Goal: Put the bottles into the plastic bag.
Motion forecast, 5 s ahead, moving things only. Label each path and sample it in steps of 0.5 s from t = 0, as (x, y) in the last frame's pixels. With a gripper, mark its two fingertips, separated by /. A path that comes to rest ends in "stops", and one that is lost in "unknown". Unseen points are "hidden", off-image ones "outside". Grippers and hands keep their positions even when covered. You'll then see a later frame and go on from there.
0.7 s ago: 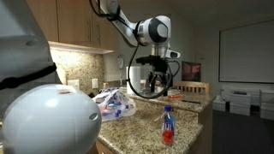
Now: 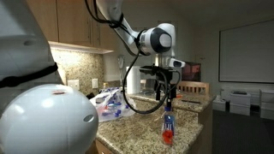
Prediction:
Fiji water bottle: (168, 126) (168, 126) (169, 126) (163, 116) (152, 101) (140, 88) (128, 85) (116, 87) (119, 89) (123, 94) (122, 96)
gripper: (168, 107)/(159, 101) (168, 110)/(162, 106) (168, 111)/(165, 109) (169, 105)/(165, 103) (155, 84)/(151, 82) (142, 81)/(139, 79) (131, 82)/(129, 79) (126, 83)/(124, 79) (127, 85)/(125, 81) (134, 90)/(132, 86) (129, 93)/(127, 89)

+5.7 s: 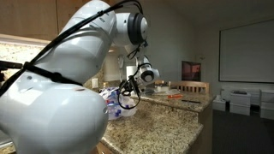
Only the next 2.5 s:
gripper: (117, 95)/(116, 91) (114, 95)/(112, 91) (119, 94)/(116, 85) (135, 88)/(127, 80) (147, 79)/(136, 72) (154, 77)/(141, 71)

